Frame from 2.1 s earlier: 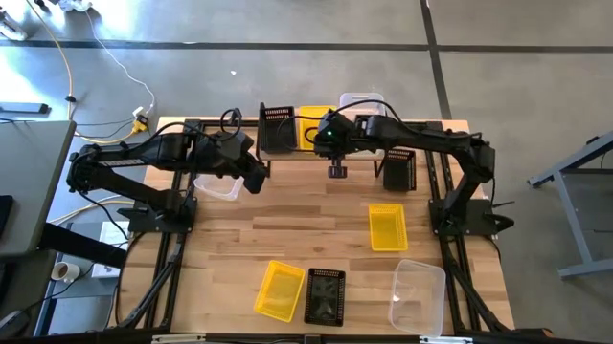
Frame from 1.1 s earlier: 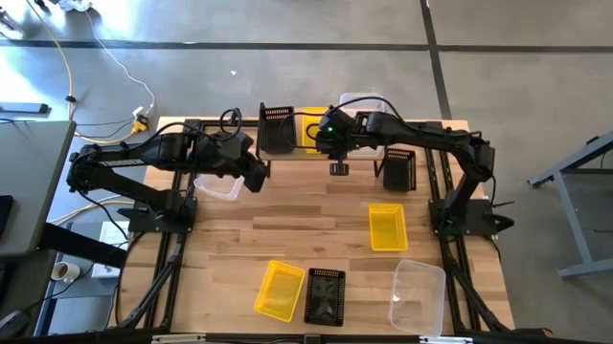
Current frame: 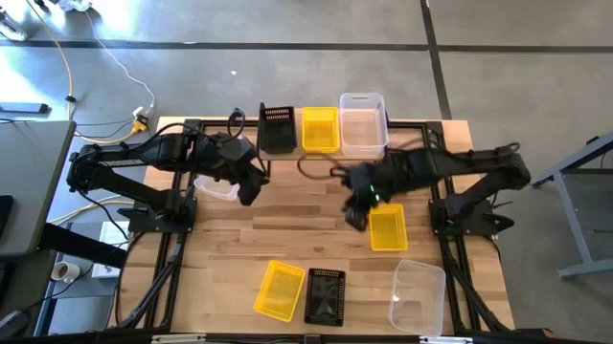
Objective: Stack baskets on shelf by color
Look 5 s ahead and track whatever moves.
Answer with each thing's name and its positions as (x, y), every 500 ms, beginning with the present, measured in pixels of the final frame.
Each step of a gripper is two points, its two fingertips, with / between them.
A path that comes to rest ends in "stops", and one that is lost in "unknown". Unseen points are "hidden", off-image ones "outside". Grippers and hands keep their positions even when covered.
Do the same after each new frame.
large clear plastic container: (418, 297) (418, 297) (418, 297) (418, 297) (418, 297) (418, 297) (418, 298) (416, 297) (408, 292) (383, 270) (347, 223)
robot's right gripper: (343, 213)/(345, 208) (371, 276)/(374, 271) (404, 307)/(406, 302) (416, 333)/(418, 322) (413, 341)/(415, 329) (409, 338)/(411, 327) (409, 332)/(411, 324) (410, 337)/(410, 337) (400, 340)/(400, 340) (369, 312)/(369, 312) (338, 263)/(338, 263)

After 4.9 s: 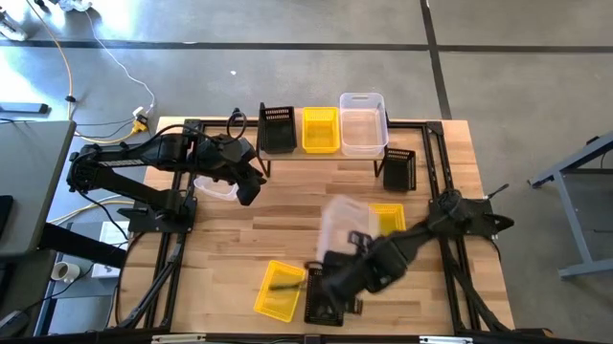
large clear plastic container: (348, 236) (345, 171) (347, 107) (361, 83) (362, 93) (364, 97) (366, 97) (375, 105) (377, 106) (371, 113) (370, 112)
robot's left gripper: (262, 175)/(265, 181) (262, 174)/(265, 180) (261, 165)/(264, 170) (256, 148)/(261, 153) (255, 145)/(260, 149) (253, 141)/(258, 146) stops
robot's right gripper: (343, 274)/(343, 274) (334, 213)/(334, 213) (345, 148)/(345, 148) (356, 118)/(356, 118) (357, 131)/(357, 131) (373, 123)/(373, 123) (368, 128)/(368, 128) (372, 141)/(372, 141) (379, 139)/(379, 139) (372, 146)/(372, 146) (373, 144)/(373, 144)

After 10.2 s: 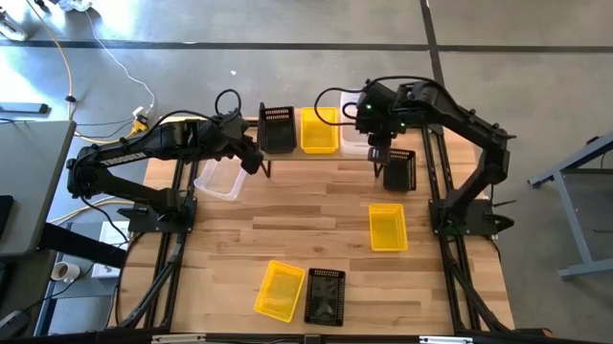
yellow plastic basket: (280, 290) (280, 290) (280, 290) (280, 290) (280, 290) (280, 290) (280, 290) (277, 290) (279, 282) (284, 256) (291, 221)
robot's left gripper: (252, 139)/(257, 144) (249, 160)/(253, 165) (248, 196)/(250, 201) (240, 239)/(241, 245) (244, 267)/(242, 279) (257, 291)/(255, 302) (259, 281)/(264, 289) (260, 277)/(264, 282) (268, 270)/(268, 271) (274, 234)/(274, 234) (276, 206)/(276, 206)
robot's right gripper: (368, 142)/(370, 135) (365, 163)/(367, 157) (368, 195)/(371, 189) (367, 206)/(371, 200) (360, 204)/(365, 198) (353, 199)/(358, 194) (347, 199)/(351, 193) (347, 200)/(351, 194) (347, 200)/(350, 194) (339, 212)/(341, 204) (319, 222)/(317, 213)

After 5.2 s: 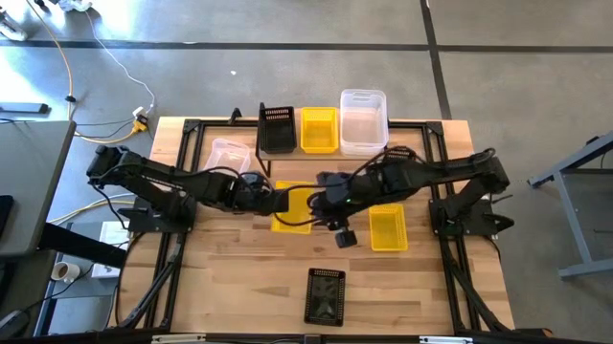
yellow plastic basket: (293, 207) (294, 203) (295, 202) (301, 199) (307, 201) (312, 208) (314, 217) (308, 190) (313, 135) (320, 117) (316, 116)
robot's left gripper: (276, 203)/(277, 203) (278, 199)/(278, 199) (278, 199)/(279, 199) (284, 198)/(285, 198) (288, 198)/(289, 198) (285, 201)/(292, 203) (281, 183)/(287, 188) (268, 165)/(272, 171) (264, 157)/(268, 164) (262, 153)/(267, 160) (258, 143)/(264, 150)
robot's right gripper: (314, 225)/(311, 217) (301, 235)/(299, 227) (299, 232)/(297, 225) (302, 228)/(301, 221) (304, 225)/(304, 224) (307, 230)/(307, 230) (314, 239)/(314, 239) (304, 215)/(304, 215) (311, 162)/(311, 162) (323, 140)/(323, 140) (314, 139)/(314, 139)

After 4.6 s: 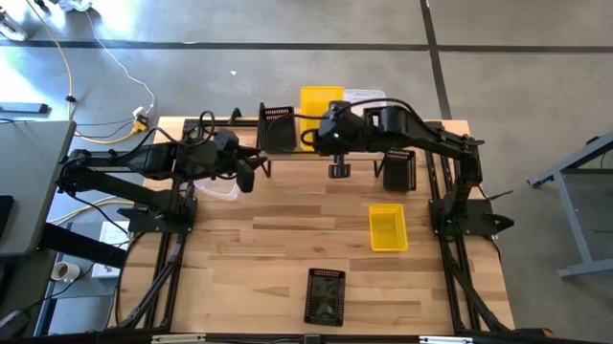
robot's left gripper: (261, 151)/(267, 157) (257, 141)/(264, 148) (255, 137)/(262, 144) (255, 137)/(262, 143) (255, 136)/(262, 143) (255, 137)/(262, 143) (255, 137)/(262, 143) (255, 137)/(262, 143) (258, 144)/(264, 151) (256, 151)/(261, 158) (255, 151)/(261, 158)
robot's right gripper: (322, 141)/(322, 141) (314, 139)/(314, 139) (317, 135)/(317, 135) (317, 138)/(317, 138) (319, 141)/(319, 141) (321, 138)/(321, 138) (319, 138)/(319, 132) (321, 142)/(322, 135) (334, 167)/(336, 161) (364, 166)/(366, 161) (392, 143)/(396, 139)

